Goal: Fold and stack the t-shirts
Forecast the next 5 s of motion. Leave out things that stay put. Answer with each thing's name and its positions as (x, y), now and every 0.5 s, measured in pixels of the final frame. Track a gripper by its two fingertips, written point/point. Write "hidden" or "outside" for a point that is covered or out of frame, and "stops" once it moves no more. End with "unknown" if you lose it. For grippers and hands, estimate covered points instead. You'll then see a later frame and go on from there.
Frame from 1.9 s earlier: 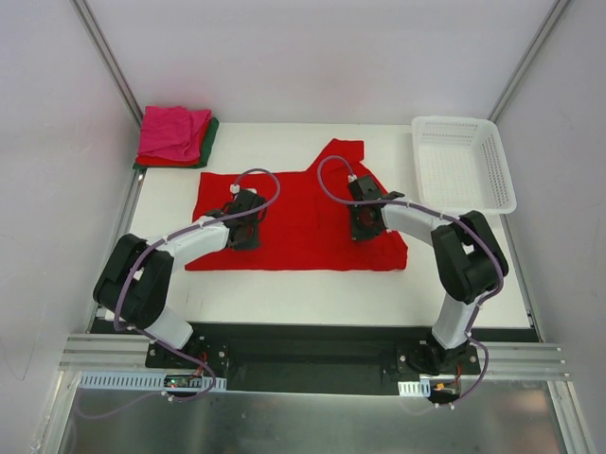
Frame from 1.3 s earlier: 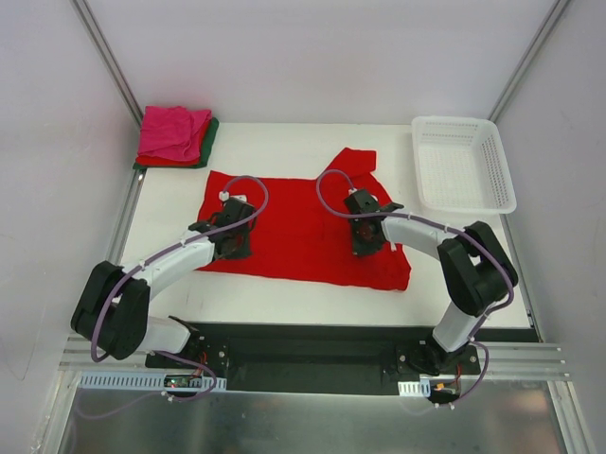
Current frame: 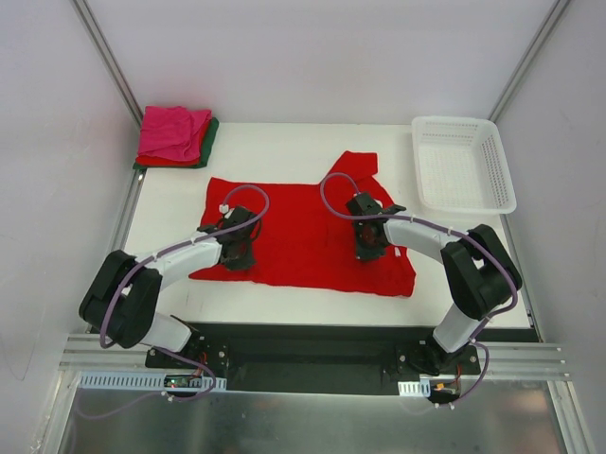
robot's left gripper: (246, 267)/(246, 267) (236, 278)/(244, 277) (226, 223)/(256, 217) (214, 206)/(243, 201) (197, 197)/(224, 190) (203, 182)/(228, 176) (202, 180)/(228, 175) (202, 181)/(227, 176) (202, 181)/(227, 177) stops
robot's right gripper: (364, 261)/(364, 261) (366, 262)/(366, 262) (358, 206)/(378, 205) (363, 169)/(382, 170) (369, 155)/(385, 158) (364, 149)/(379, 156) (361, 162)/(375, 170) (360, 161)/(373, 170) (360, 170)/(360, 170) (359, 174)/(359, 174) (353, 168)/(360, 173)

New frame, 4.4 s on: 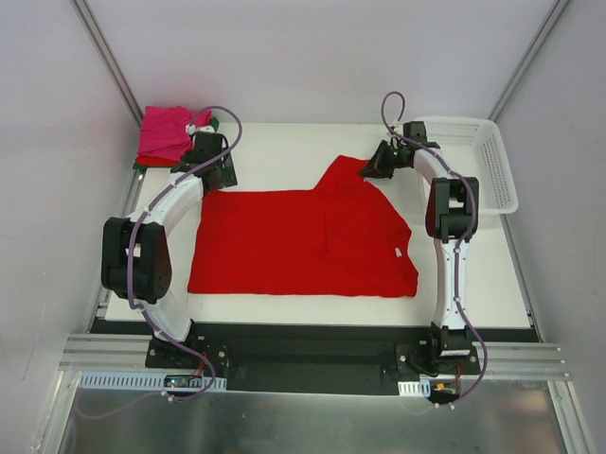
robot's left gripper: (202, 185)/(227, 180) (201, 186)/(226, 181) (201, 186)/(226, 181) (201, 186)/(226, 181) (201, 186)/(226, 181) (200, 186)/(225, 181) (200, 186)/(224, 181) (199, 185)/(224, 181) (184, 185)/(211, 179) (188, 180)/(211, 179) (190, 188)/(208, 186)
robot's right gripper: (359, 175)/(359, 175) (354, 168)/(358, 171) (363, 173)/(373, 177) (369, 164)/(381, 168) (367, 165)/(380, 171) (365, 160)/(376, 167) (369, 163)/(373, 166) stops

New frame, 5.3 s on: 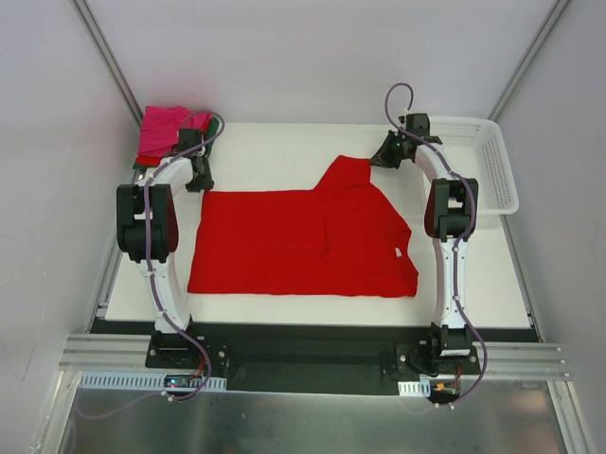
red t-shirt: (307, 238) (307, 238) (307, 238) (307, 238) (307, 238) (306, 239) (306, 241) (307, 244) (306, 246) (306, 249) (305, 257)
robot's left gripper: (200, 189)/(207, 188) (202, 189)/(208, 188) (203, 194)/(207, 193) (205, 191)/(205, 191) (206, 190)/(207, 190) (208, 188)/(209, 188) (207, 201)/(207, 201) (194, 208)/(195, 207) (189, 206)/(189, 206) (189, 208)/(189, 208) (188, 218)/(189, 218)
robot's right gripper: (370, 164)/(370, 164) (371, 163)/(371, 163) (371, 165)/(371, 165) (370, 166)/(370, 166) (373, 160)/(373, 160) (380, 153)/(380, 153) (391, 162)/(391, 162) (403, 176)/(403, 176) (410, 185)/(410, 185) (415, 202)/(415, 202) (411, 228)/(411, 228)

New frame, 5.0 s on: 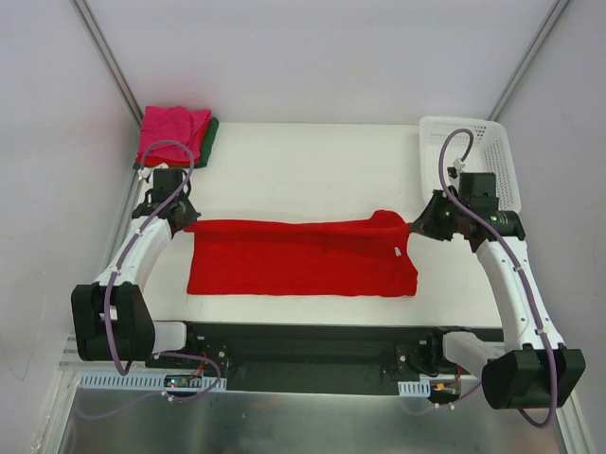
robot's left gripper: (188, 218)/(189, 218) (190, 230)/(190, 230) (189, 234)/(190, 234) (186, 239)/(186, 239) (185, 240)/(186, 240) (184, 244)/(185, 243) (186, 254)/(187, 254) (187, 262)/(188, 262) (176, 274)/(199, 259) (184, 247)/(201, 235) (233, 236)/(237, 234)
robot's right gripper: (411, 228)/(411, 228) (405, 241)/(405, 241) (407, 244)/(407, 244) (410, 247)/(410, 247) (419, 235)/(419, 235) (418, 242)/(418, 242) (411, 260)/(411, 260) (407, 269)/(407, 269) (404, 271)/(404, 271) stops

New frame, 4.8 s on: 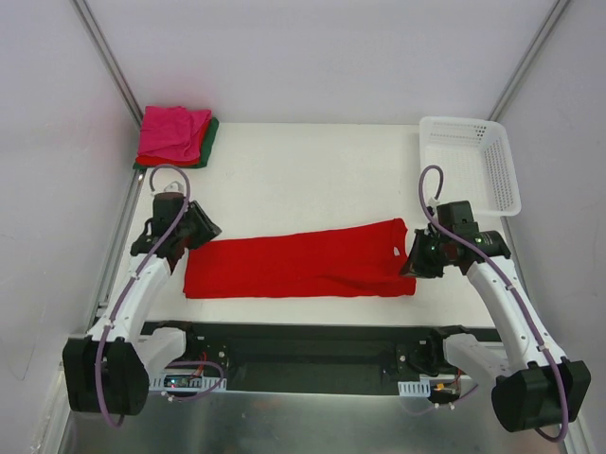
robot's left gripper: (213, 233)/(219, 229) (271, 241)/(272, 241) (323, 240)/(327, 239) (351, 237)/(359, 236) (358, 248)/(367, 247) (362, 254)/(369, 254) (362, 261)/(368, 261) (365, 261)/(366, 262) stops
robot's right gripper: (401, 273)/(401, 273) (400, 273)/(400, 273) (399, 280)/(399, 280) (398, 293)/(398, 293) stops

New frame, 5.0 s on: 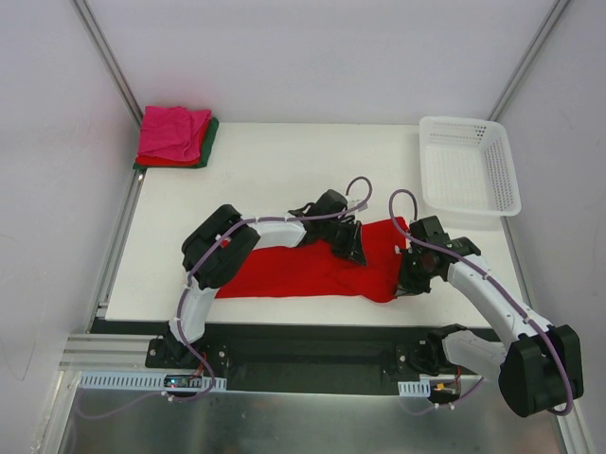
robot's left gripper: (367, 263)/(368, 263) (368, 253)/(368, 253) (353, 264)/(353, 265) (341, 268)/(341, 268) (338, 262)/(338, 263) (327, 245)/(328, 245) (327, 244)/(328, 244) (323, 244)/(324, 245) (312, 241)/(332, 243) (309, 229)/(334, 233) (315, 262)/(341, 270)
robot's right gripper: (394, 294)/(394, 294) (394, 288)/(394, 288) (391, 258)/(391, 258) (393, 250)/(393, 250) (391, 241)/(391, 241) (387, 238)/(387, 238) (384, 235)/(384, 235) (381, 233)/(381, 233) (378, 231)/(387, 232) (387, 224)/(399, 226) (386, 262)/(399, 264)

